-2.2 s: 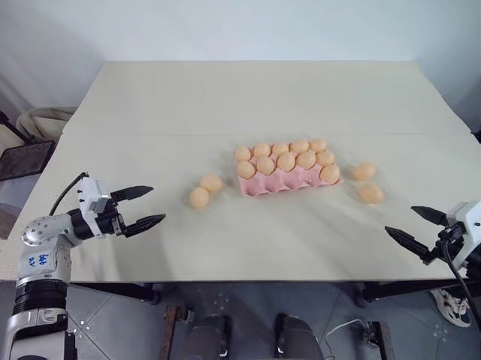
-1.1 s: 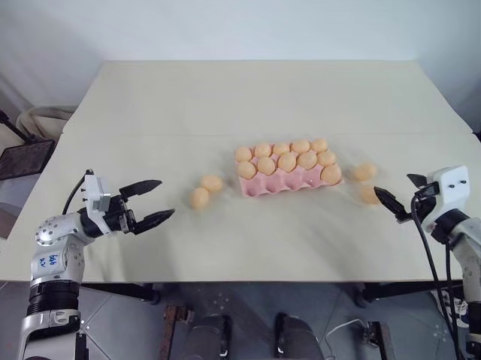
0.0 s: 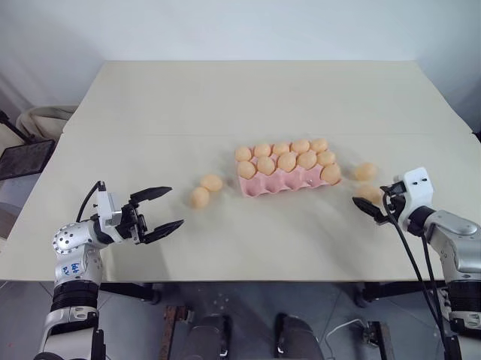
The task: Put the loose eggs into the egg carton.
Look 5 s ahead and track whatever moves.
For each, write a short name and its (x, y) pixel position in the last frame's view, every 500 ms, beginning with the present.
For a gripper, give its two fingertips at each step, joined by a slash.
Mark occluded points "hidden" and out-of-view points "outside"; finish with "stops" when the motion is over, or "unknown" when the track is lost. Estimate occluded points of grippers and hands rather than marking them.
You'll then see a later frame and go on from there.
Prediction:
light brown egg: (368, 195) (368, 190) (322, 167) (313, 167) (313, 171) (311, 175) (312, 176) (309, 174) (304, 173) (299, 172) (294, 171)
light brown egg: (365, 172) (362, 171) hidden (362, 170) hidden hidden (363, 171) (359, 170) (354, 169) (352, 165) (350, 162)
light brown egg: (199, 198) (197, 198) (198, 198) (197, 199) (196, 199) (196, 199) (198, 199) (196, 198) (192, 199) (187, 200) (183, 201)
light brown egg: (211, 183) (209, 184) (210, 184) (209, 184) (208, 184) (208, 184) (210, 184) (208, 183) (204, 183) (199, 185) (194, 186)
left gripper: (172, 188)/(184, 220) (172, 188)/(184, 220) (170, 186)/(183, 219) (169, 186)/(182, 218) (169, 184)/(182, 217) (169, 182)/(182, 216) (167, 180)/(180, 212) (167, 178)/(179, 210) (166, 179)/(178, 211) stops
right gripper: (352, 197)/(380, 187) (355, 192)/(378, 184) (310, 171)/(332, 162) (302, 171)/(322, 160) (305, 170)/(327, 155) (308, 165)/(333, 143) (365, 186)/(394, 162) (401, 204)/(432, 183) (380, 181)/(411, 169) (349, 160)/(378, 154) (339, 159)/(362, 153)

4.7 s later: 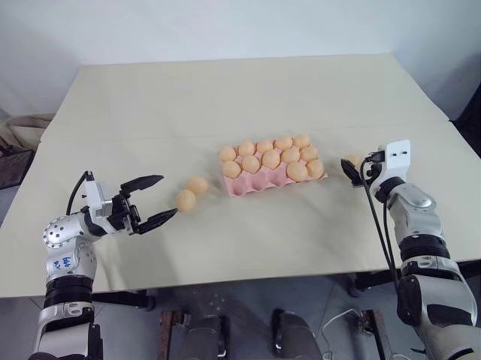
light brown egg: (352, 164) (349, 160) (341, 141) (307, 150) (277, 164) (274, 174) (275, 175) (278, 175) (281, 175) stops
left gripper: (164, 176)/(178, 209) (162, 179)/(177, 211) (160, 179)/(175, 210) (159, 179)/(174, 211) (159, 181)/(174, 213) (158, 181)/(174, 212) (153, 178)/(171, 209) (135, 182)/(160, 206) (153, 192)/(186, 204) (164, 193)/(192, 202) (174, 195)/(198, 200)
right gripper: (341, 158)/(368, 154) (337, 160)/(358, 153) (327, 141)/(350, 136) (294, 152)/(317, 145) (264, 168)/(287, 158) (250, 177)/(272, 157) (278, 176)/(298, 149) (349, 218)/(363, 190) (366, 220)/(378, 192) (361, 218)/(375, 189) (357, 216)/(372, 187)

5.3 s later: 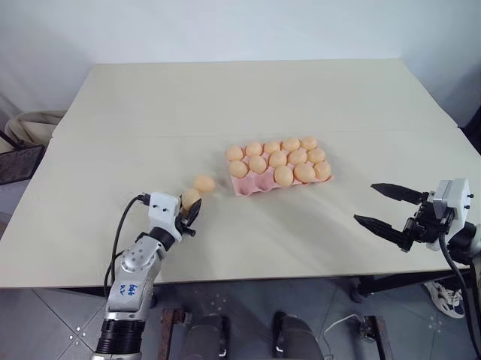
light brown egg: (190, 200) (218, 181) (253, 169) (268, 172) (265, 173) (266, 178) stops
left gripper: (180, 196)/(201, 199) (209, 175)/(229, 185) (247, 161)/(265, 175) (262, 164)/(279, 177) (259, 160)/(276, 177) (239, 161)/(261, 181) (202, 175)/(231, 191) (183, 191)/(214, 203) (171, 197)/(204, 209) (176, 185)/(207, 195) (190, 166)/(218, 173)
right gripper: (354, 215)/(371, 185) (353, 216)/(370, 186) (353, 220)/(370, 190) (354, 223)/(374, 194) (353, 221)/(373, 192) (348, 217)/(368, 189) (347, 214)/(365, 185) (349, 215)/(366, 186) (347, 213)/(362, 183) stops

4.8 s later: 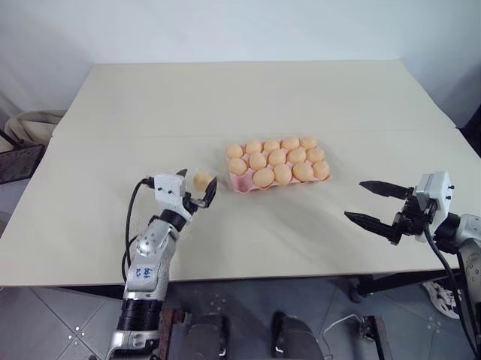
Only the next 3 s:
light brown egg: (203, 182) (206, 178) (211, 172) (232, 173) (240, 180) (236, 182) (234, 183)
left gripper: (187, 169)/(216, 176) (198, 163)/(222, 171) (210, 159)/(228, 167) (232, 161)/(248, 171) (237, 159)/(258, 173) (205, 147)/(225, 171) (186, 156)/(203, 184)
right gripper: (344, 212)/(359, 183) (344, 213)/(360, 184) (345, 213)/(362, 184) (345, 217)/(363, 190) (347, 216)/(365, 189) (347, 207)/(365, 179) (348, 202)/(366, 175)

